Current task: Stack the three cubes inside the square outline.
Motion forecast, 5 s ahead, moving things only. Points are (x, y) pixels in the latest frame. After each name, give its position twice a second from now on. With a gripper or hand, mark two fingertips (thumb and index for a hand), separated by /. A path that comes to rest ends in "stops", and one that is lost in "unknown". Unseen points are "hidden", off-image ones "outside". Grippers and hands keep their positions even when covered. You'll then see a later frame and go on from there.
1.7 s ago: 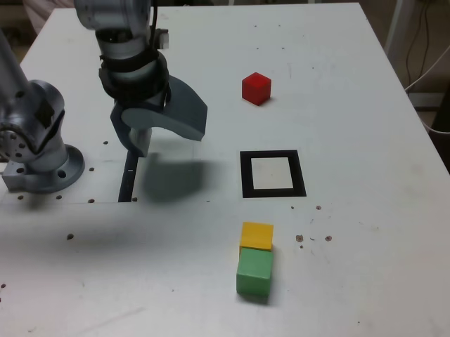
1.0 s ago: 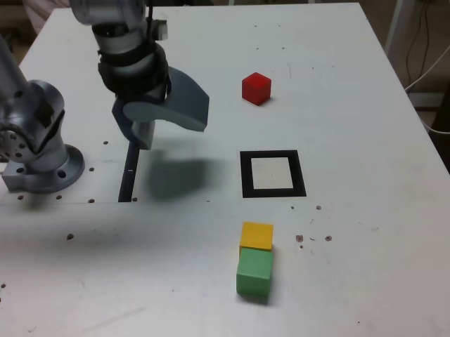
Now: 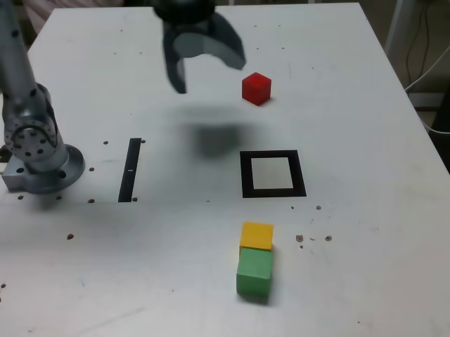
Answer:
red cube: (257, 89) (257, 89) (258, 88) (263, 84) (267, 80) (269, 79) (269, 79) (273, 78) (274, 78) (269, 78) (278, 67)
human hand: outside outside (27, 35)/(27, 42) (30, 35)/(29, 43) (33, 36)/(30, 43) (35, 36)/(31, 44) (35, 36)/(31, 44) (38, 30)/(33, 38) (34, 29)/(31, 36) stops
gripper: (242, 82)/(187, 84) (275, 72)/(226, 82) (278, 69)/(241, 83) (282, 71)/(248, 83) (279, 75)/(246, 86) (283, 77)/(251, 90) (284, 80)/(255, 91) (291, 73)/(265, 87) (282, 76)/(261, 87) (270, 80)/(255, 87) (279, 73)/(268, 77)

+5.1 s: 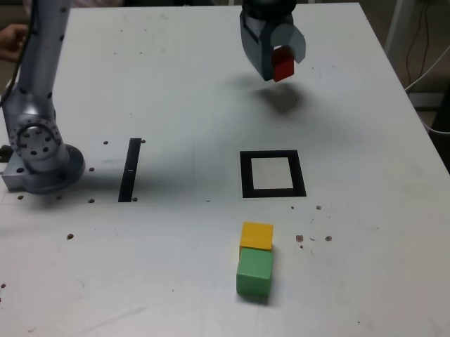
red cube: (281, 64) (252, 90) (244, 110) (248, 124) (253, 138) (258, 147) (265, 155) (273, 160) (271, 162) stops
human hand: (31, 27)/(29, 36) (20, 25)/(20, 33) (17, 25)/(18, 34) (20, 28)/(20, 36) (23, 30)/(22, 38) (23, 29)/(22, 37) (23, 28)/(22, 36) (24, 29)/(23, 37) (23, 27)/(22, 35) (22, 25)/(22, 33) outside
gripper: (280, 67)/(270, 71) (246, 103)/(233, 106) (241, 100)/(229, 100) (240, 109)/(225, 105) (260, 150)/(246, 149) (274, 165)/(260, 164) (270, 159)/(254, 158) (282, 165)/(261, 166) (305, 164)/(256, 164) (310, 155)/(251, 156) (293, 141)/(229, 143)

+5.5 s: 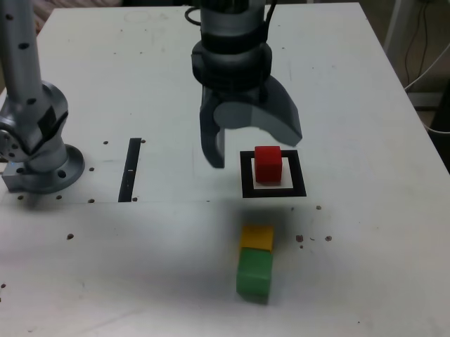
yellow cube: (256, 243) (256, 243) (256, 243) (256, 243) (256, 243) (256, 243) (252, 243) (248, 236) (247, 198) (254, 150) (268, 143)
gripper: (293, 157)/(223, 156) (274, 194)/(209, 186) (281, 214)/(216, 204) (286, 229)/(220, 219) (289, 236)/(229, 226) (277, 245)/(234, 239) (264, 245)/(233, 240) (260, 237)/(236, 234) (261, 204)/(237, 201) (268, 143)/(245, 141) (278, 146)/(256, 144)

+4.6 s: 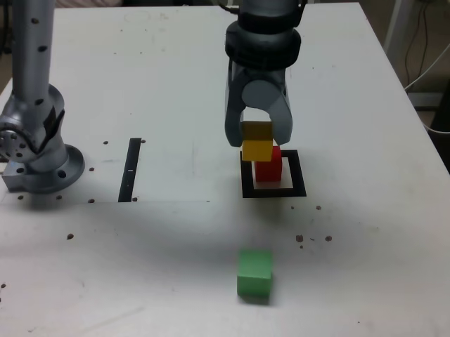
yellow cube: (257, 141) (271, 143) stops
gripper: (269, 142)/(246, 140) (281, 143)/(259, 142) (282, 142)/(261, 141) (283, 142)/(259, 141) (292, 143)/(257, 140) (315, 142)/(255, 138) (311, 140)/(249, 136) (304, 127)/(239, 123) (281, 146)/(208, 139) (274, 197)/(193, 189) (284, 226)/(203, 216)

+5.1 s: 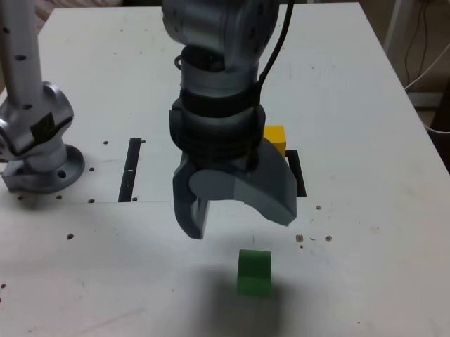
green cube: (255, 273) (255, 273) (255, 273) (255, 273) (255, 273) (247, 273) (254, 263) (241, 180) (265, 123) (269, 114) (270, 119)
gripper: (287, 232)/(205, 221) (292, 270)/(210, 257) (290, 293)/(217, 278) (286, 285)/(224, 275) (270, 278)/(236, 274) (259, 275)/(234, 273) (264, 266)/(243, 264) (250, 185)/(230, 183) (277, 128)/(258, 128) (273, 116)/(255, 116) (274, 125)/(256, 124)

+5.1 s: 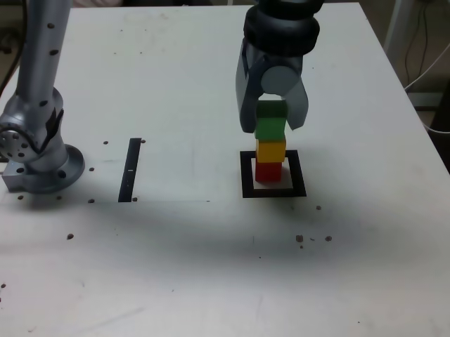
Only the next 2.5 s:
gripper: (274, 126)/(256, 125) (288, 130)/(255, 127) (302, 130)/(256, 127) (316, 122)/(252, 119) (306, 106)/(236, 103) (210, 105)/(140, 100)

